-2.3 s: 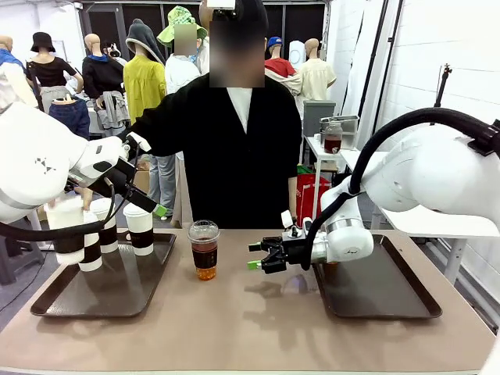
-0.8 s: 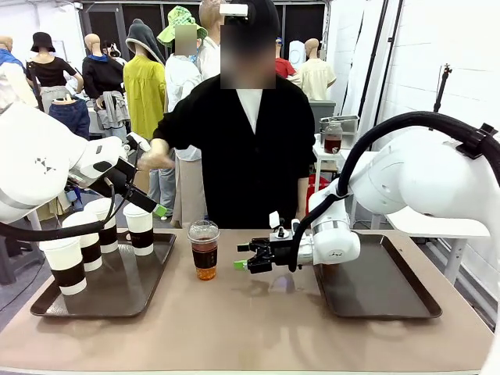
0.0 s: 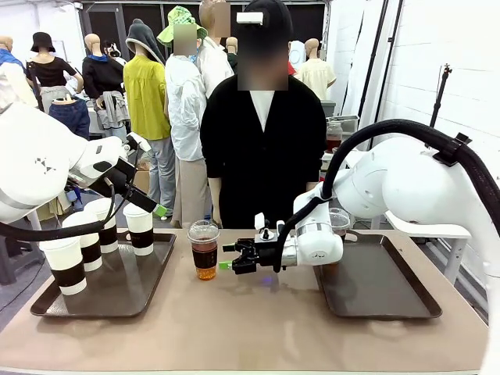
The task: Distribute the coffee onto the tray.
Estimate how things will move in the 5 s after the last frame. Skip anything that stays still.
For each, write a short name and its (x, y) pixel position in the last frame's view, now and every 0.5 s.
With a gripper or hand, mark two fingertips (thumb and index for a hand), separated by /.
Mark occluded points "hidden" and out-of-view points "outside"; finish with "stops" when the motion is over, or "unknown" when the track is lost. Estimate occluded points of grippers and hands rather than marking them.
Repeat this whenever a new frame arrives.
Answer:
clear plastic cup of iced coffee: (204, 249) (204, 249) (204, 249) (202, 250) (203, 249) (203, 249) (202, 248) (204, 242) (217, 234) (250, 232) (262, 234)
hand on the left: (219, 227)/(216, 234) (218, 227)/(216, 234) (219, 227)/(216, 234) (213, 223)/(210, 232) (211, 219)/(208, 227) outside outside outside outside outside outside
robot's right gripper: (221, 249)/(217, 264) (215, 248)/(212, 264) (212, 247)/(208, 263) (207, 248)/(203, 263) (202, 245)/(198, 259) (198, 246)/(194, 260) (196, 247)/(192, 259) (195, 240)/(192, 251) (208, 233)/(207, 244) (239, 232)/(239, 243) (254, 234)/(253, 245)

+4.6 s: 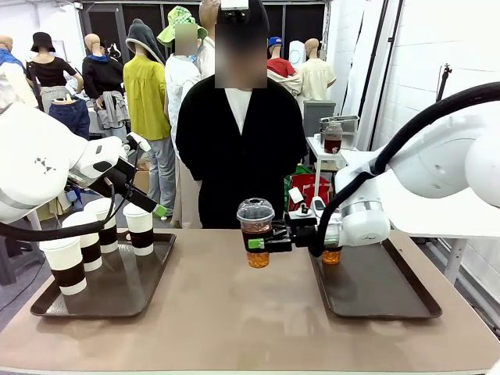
clear plastic cup of iced coffee: (256, 232) (262, 235) (277, 237) (307, 238) (333, 244) (347, 257) (350, 264) stops
robot's right gripper: (245, 232)/(245, 242) (254, 234)/(253, 245) (262, 237)/(261, 248) (301, 235)/(301, 246) (326, 242)/(326, 254) (338, 257)/(339, 270) (340, 265)/(342, 279) (339, 265)/(341, 278) (341, 265)/(343, 281) (352, 266)/(354, 282) (369, 271)/(371, 286)

